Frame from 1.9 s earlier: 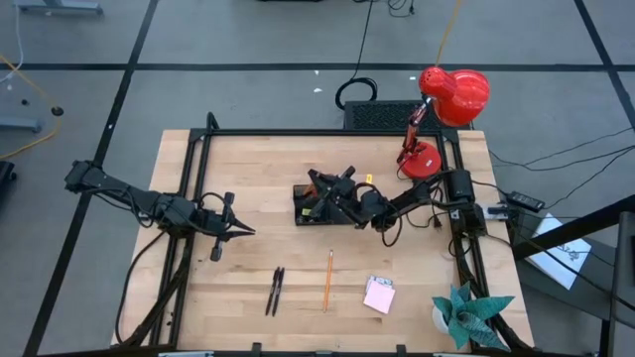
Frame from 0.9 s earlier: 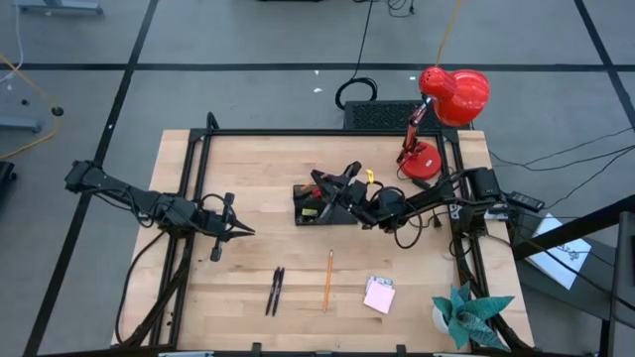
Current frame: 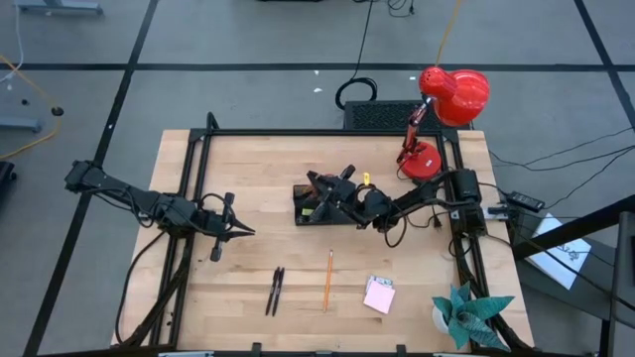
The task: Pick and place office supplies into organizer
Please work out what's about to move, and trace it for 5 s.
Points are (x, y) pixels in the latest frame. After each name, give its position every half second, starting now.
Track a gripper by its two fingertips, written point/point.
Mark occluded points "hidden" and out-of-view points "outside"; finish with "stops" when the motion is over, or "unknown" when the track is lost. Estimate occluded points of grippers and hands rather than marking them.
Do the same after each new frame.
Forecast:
robot's right gripper: (310, 172)/(310, 171) (309, 175)/(310, 174) (309, 175)/(309, 174) (308, 178)/(308, 177) (309, 172)/(310, 172) (310, 172)/(311, 172) (309, 161)/(309, 160) (308, 155)/(309, 154) (308, 159)/(309, 159) (310, 171)/(310, 171) (285, 186)/(286, 185)

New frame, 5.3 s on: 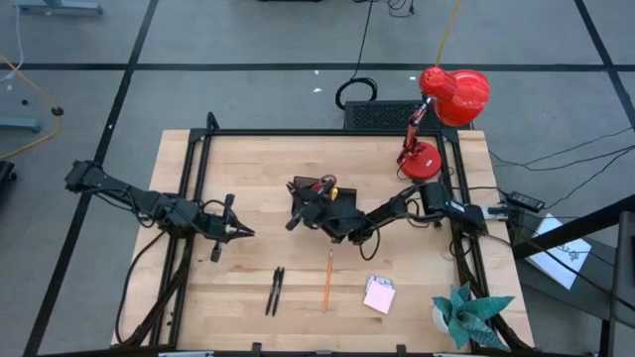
robot's right gripper: (290, 182)/(290, 182) (298, 174)/(299, 173) (303, 168)/(303, 168) (300, 180)/(301, 179) (299, 179)/(299, 178) (295, 170)/(295, 170) (295, 169)/(295, 169) (296, 172)/(297, 171) (289, 175)/(295, 168) (289, 189)/(291, 183) (332, 197)/(332, 196)

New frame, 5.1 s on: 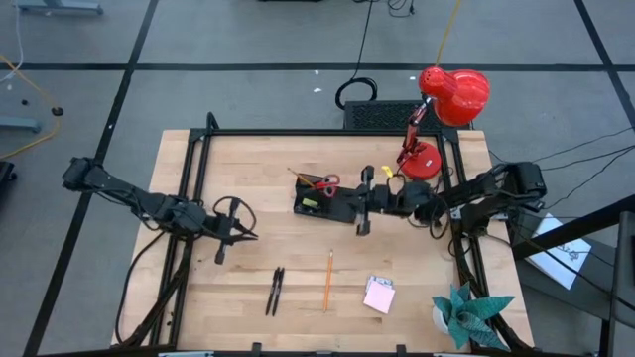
robot's left gripper: (258, 237)/(258, 239) (278, 256)/(278, 258) (287, 268)/(286, 270) (290, 277)/(289, 279) (292, 273)/(291, 275) (281, 272)/(280, 274) (276, 275)/(276, 277) (278, 278)/(278, 278) (272, 275)/(272, 276) (272, 286)/(275, 290) (270, 270)/(281, 280)
robot's right gripper: (334, 195)/(334, 195) (335, 198)/(335, 197) (334, 210)/(334, 210) (334, 219)/(334, 218) (335, 219)/(335, 219) (334, 218)/(334, 218) (342, 219)/(342, 219) (383, 219)/(383, 219) (384, 211)/(384, 211) stops

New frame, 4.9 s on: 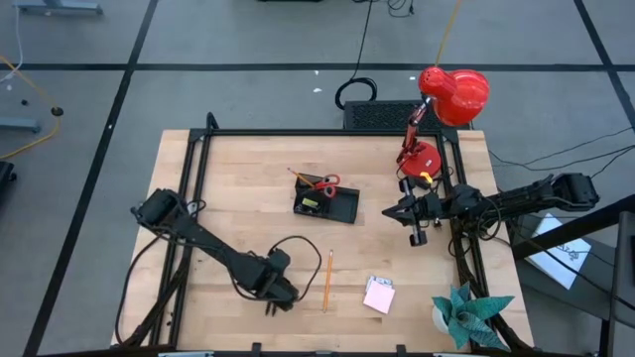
black pen: (273, 291) (272, 290) (267, 287) (261, 285) (261, 285) (261, 285) (261, 285) (261, 284) (260, 283) hidden hidden
robot's left gripper: (270, 272)/(281, 282) (271, 268)/(279, 275) (271, 270)/(278, 276) (273, 274)/(278, 281) (276, 274)/(281, 283) (269, 266)/(275, 276) (273, 269)/(279, 279) (267, 269)/(273, 278) (269, 271)/(272, 279) (272, 272)/(273, 276) (284, 240)/(285, 241)

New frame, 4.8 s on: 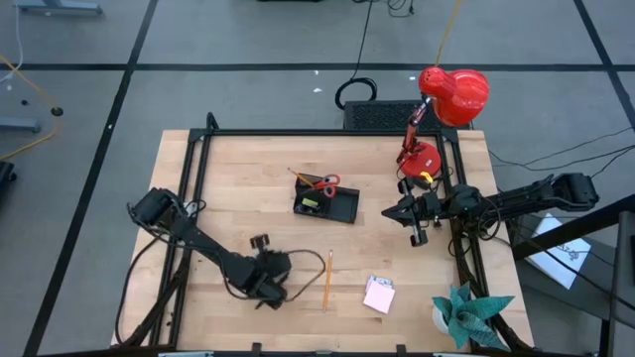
robot's left gripper: (280, 258)/(281, 262) (287, 207)/(289, 210) (314, 188)/(315, 193) (329, 175)/(329, 179) (329, 178)/(329, 181) (327, 180)/(327, 184) (325, 179)/(326, 188) (311, 167)/(314, 180) (279, 242)/(281, 255) (284, 277)/(287, 290) (281, 275)/(286, 287)

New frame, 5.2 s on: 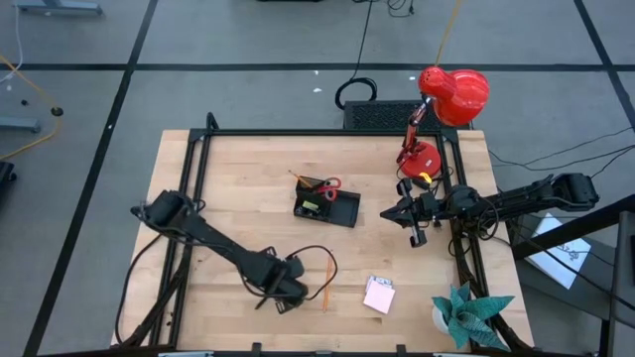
black pen: (272, 291) (272, 291) (267, 282) hidden hidden (322, 192) (318, 188) stops
robot's left gripper: (281, 274)/(286, 286) (277, 272)/(282, 283) (279, 278)/(280, 281) (305, 266)/(305, 269) (330, 216)/(330, 218) (331, 185)/(331, 188) (322, 177)/(322, 179) (318, 178)/(319, 180) (321, 181)/(322, 184) (321, 182)/(322, 187) (321, 177)/(322, 189)

